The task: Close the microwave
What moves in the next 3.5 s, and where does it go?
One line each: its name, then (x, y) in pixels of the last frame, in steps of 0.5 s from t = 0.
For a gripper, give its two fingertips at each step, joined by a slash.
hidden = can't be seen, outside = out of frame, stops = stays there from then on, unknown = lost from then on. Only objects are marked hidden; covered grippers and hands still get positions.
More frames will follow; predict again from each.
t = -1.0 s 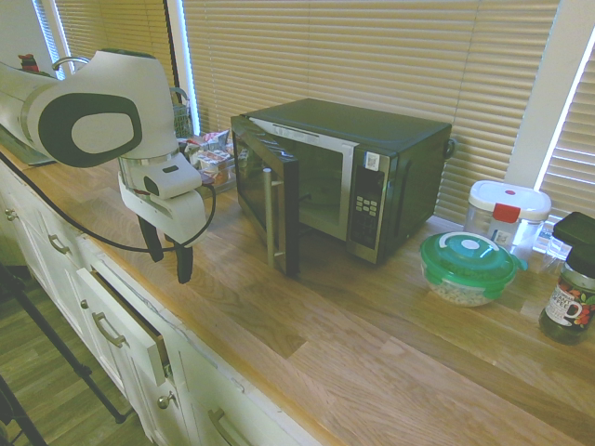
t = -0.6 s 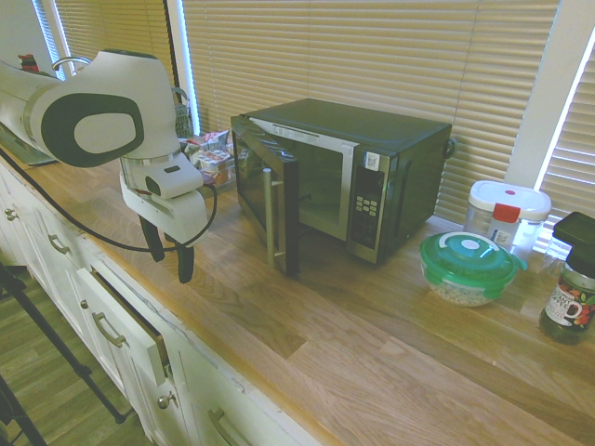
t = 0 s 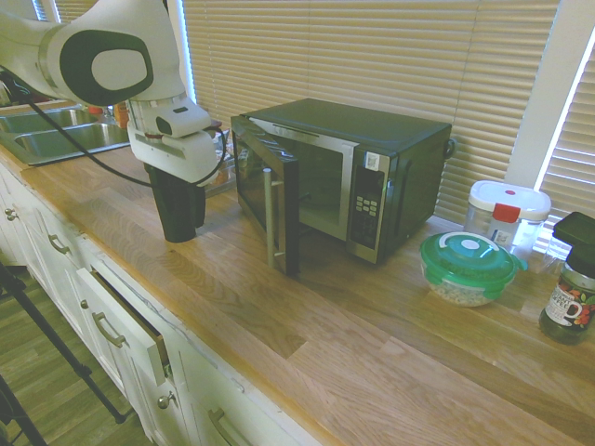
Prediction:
black microwave door: (264, 191) (264, 191) (264, 191) (280, 186) (289, 181) stops
robot gripper: (165, 208)/(197, 228) (199, 179)/(227, 195) (232, 173)/(259, 189) (258, 168)/(286, 183) (277, 167)/(304, 182) (280, 157)/(311, 171) (278, 149)/(310, 163) (273, 161)/(304, 176)

